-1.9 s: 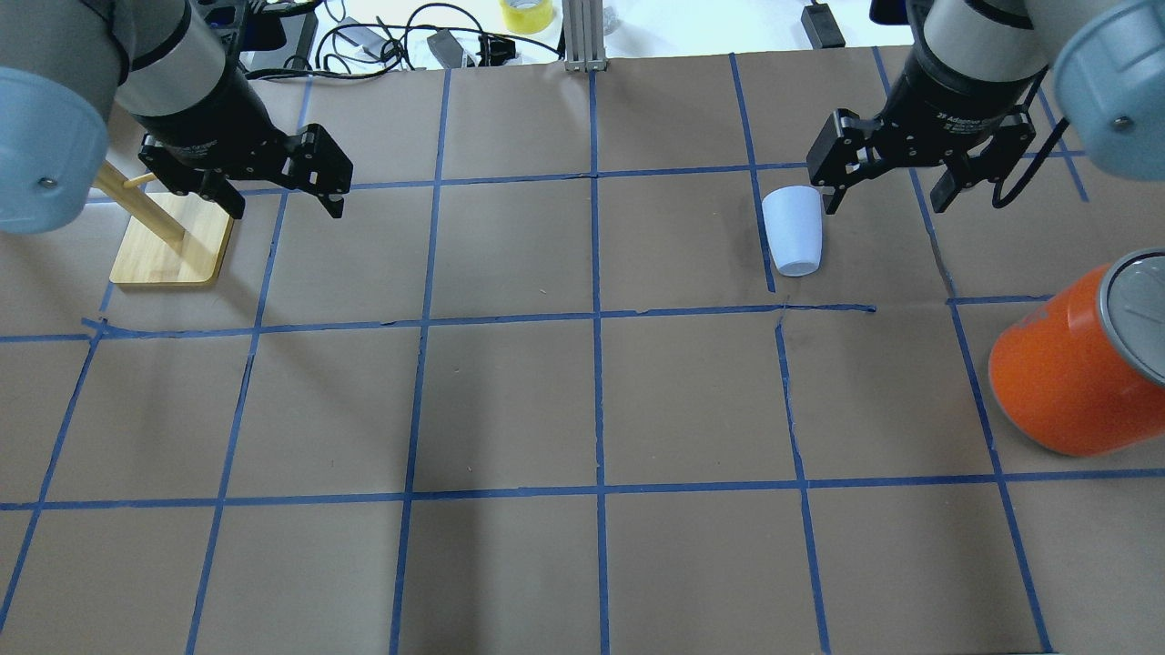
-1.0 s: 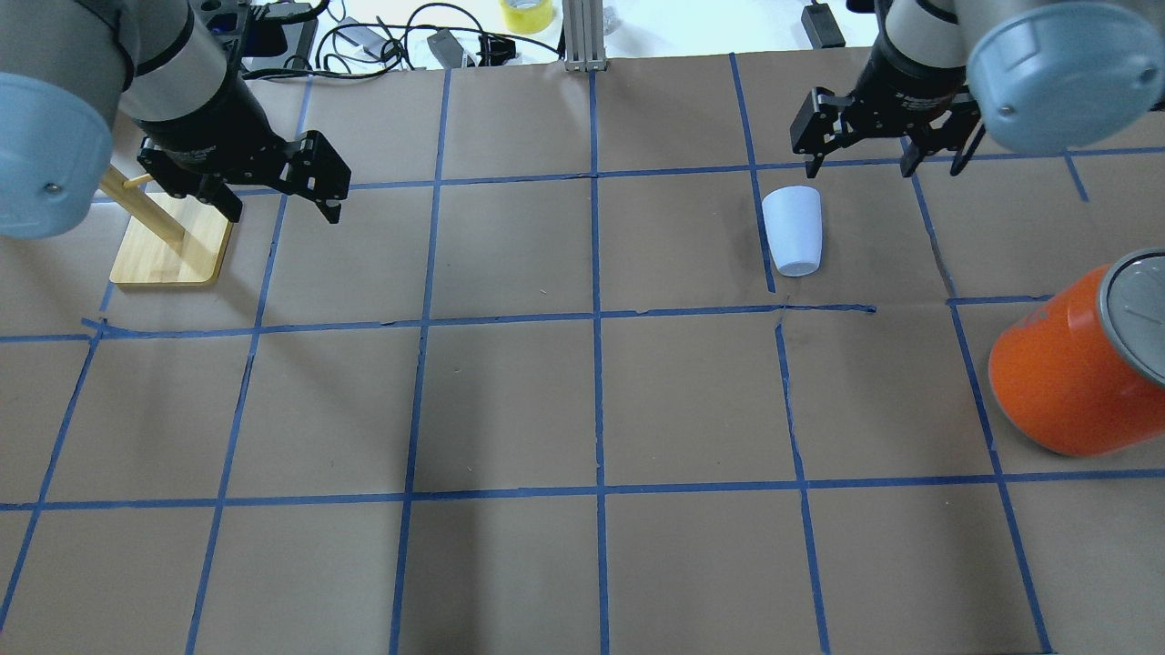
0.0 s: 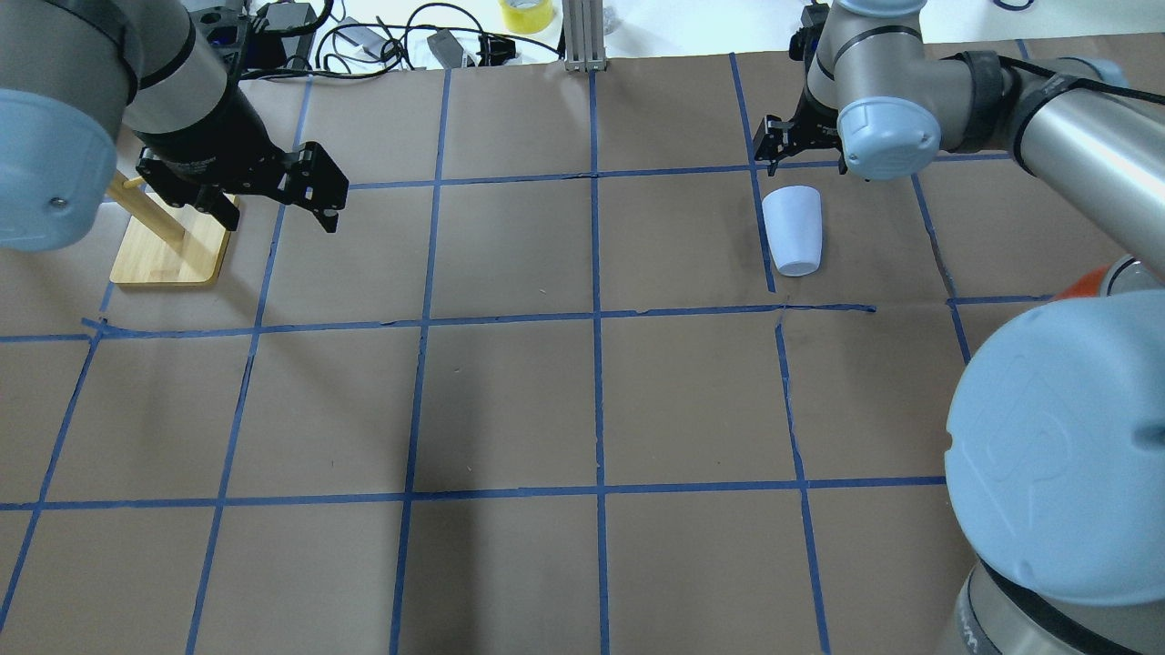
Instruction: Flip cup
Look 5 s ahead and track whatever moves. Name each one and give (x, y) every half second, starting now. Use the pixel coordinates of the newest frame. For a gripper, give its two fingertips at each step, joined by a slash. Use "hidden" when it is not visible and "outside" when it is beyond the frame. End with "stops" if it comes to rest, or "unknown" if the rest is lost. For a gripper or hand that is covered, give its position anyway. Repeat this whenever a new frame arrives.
pale blue cup: (794, 229) (794, 229) (794, 229) (794, 229) (791, 223) (787, 216) (770, 208) (679, 224) (597, 252) (569, 276) (563, 282)
robot's left gripper: (240, 224)/(331, 225) (240, 224)/(330, 225) (239, 224)/(330, 224) (239, 221)/(329, 221) (242, 227)/(332, 227) (240, 226)/(330, 226) (225, 213)/(316, 214) (164, 209)/(257, 207) (113, 220)/(206, 216) (112, 231)/(204, 224) (113, 232)/(205, 225)
robot's right gripper: (775, 169)/(840, 168) (765, 190)/(828, 189) (765, 205)/(827, 203) (763, 213)/(825, 210) (763, 215)/(824, 212) (767, 215)/(820, 212) (742, 193)/(797, 188) (643, 212)/(696, 195) (560, 253)/(599, 215) (540, 291)/(557, 242) (542, 299)/(552, 249)

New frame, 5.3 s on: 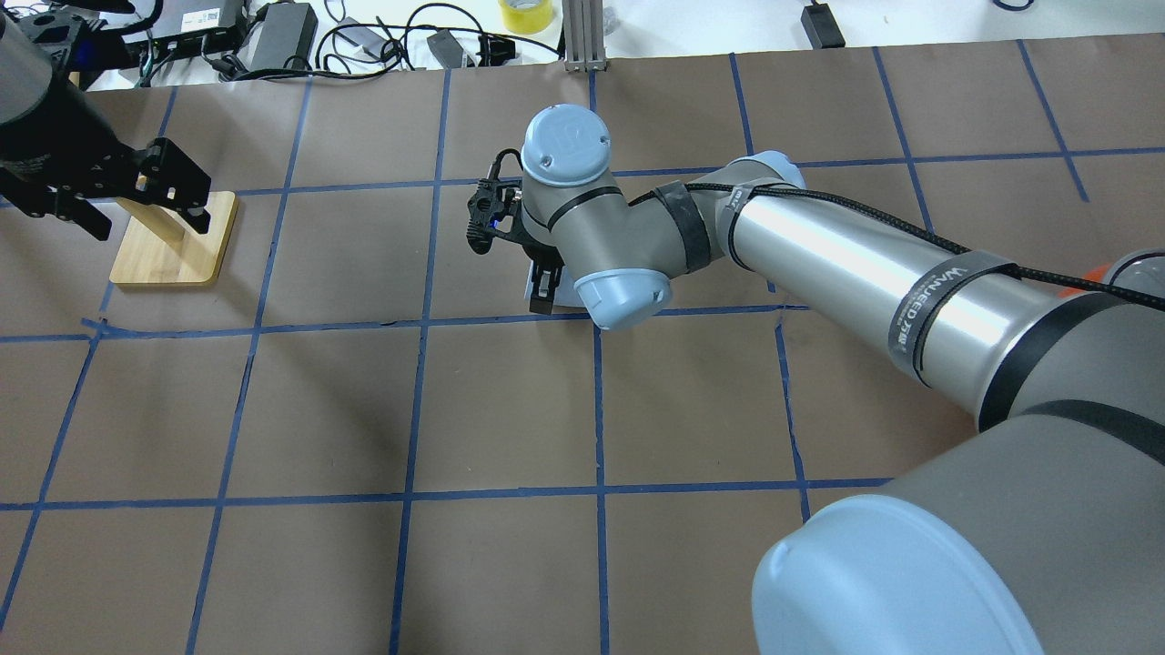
robot's left gripper: (112, 234)/(204, 227) (116, 241)/(208, 235) (117, 254)/(210, 246) (131, 255)/(221, 246) (223, 257)/(307, 244) (374, 238)/(440, 216) (450, 252)/(509, 234) (487, 273)/(542, 254) (512, 284)/(558, 266) (527, 291)/(571, 272) (544, 286)/(567, 275)
robot's right gripper: (543, 300)/(553, 251) (550, 300)/(560, 242) (554, 275)/(568, 214) (605, 234)/(641, 177) (713, 200)/(771, 155) (820, 218)/(899, 182) (852, 208)/(949, 183) (851, 203)/(949, 180) (847, 195)/(951, 185) (845, 183)/(948, 175) (845, 183)/(948, 175)

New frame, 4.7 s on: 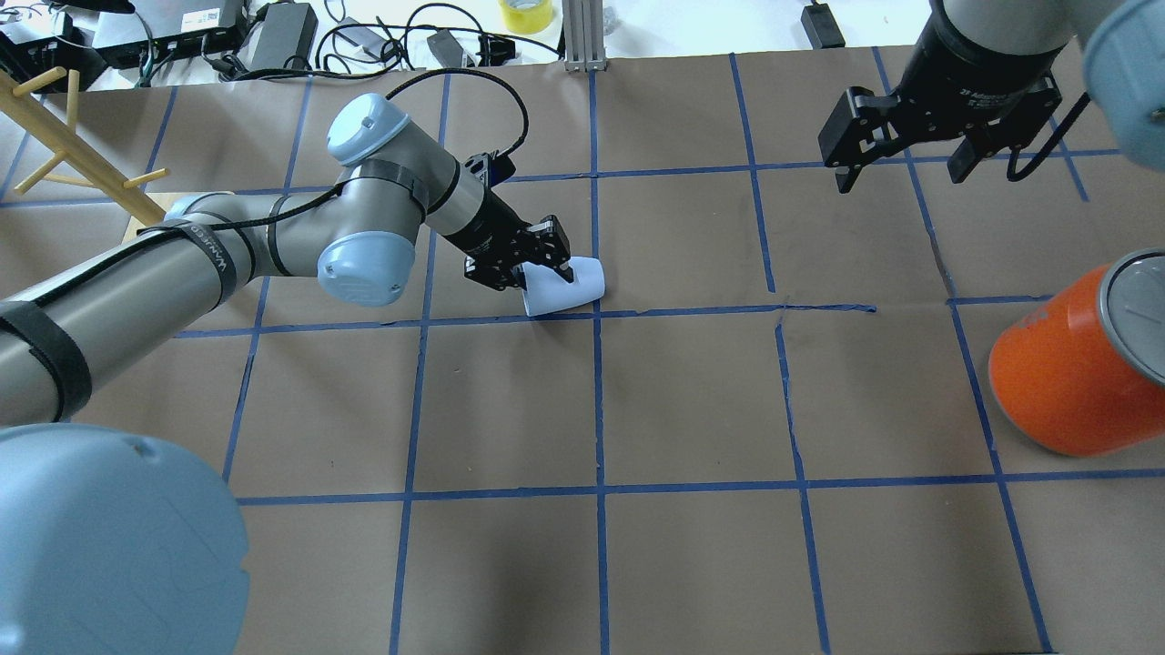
pale blue cup: (562, 286) (535, 274) (506, 263) (449, 240) (383, 207) (347, 199) (338, 212) stops
robot's left gripper: (536, 291)/(571, 275) (543, 278)/(564, 267) (517, 253)/(527, 249) (477, 228)/(481, 227) (411, 194)/(415, 194) (367, 194)/(371, 194) (362, 208)/(366, 208) (359, 213)/(364, 213) (326, 200)/(377, 198) (268, 172)/(347, 168) (251, 190)/(340, 180)

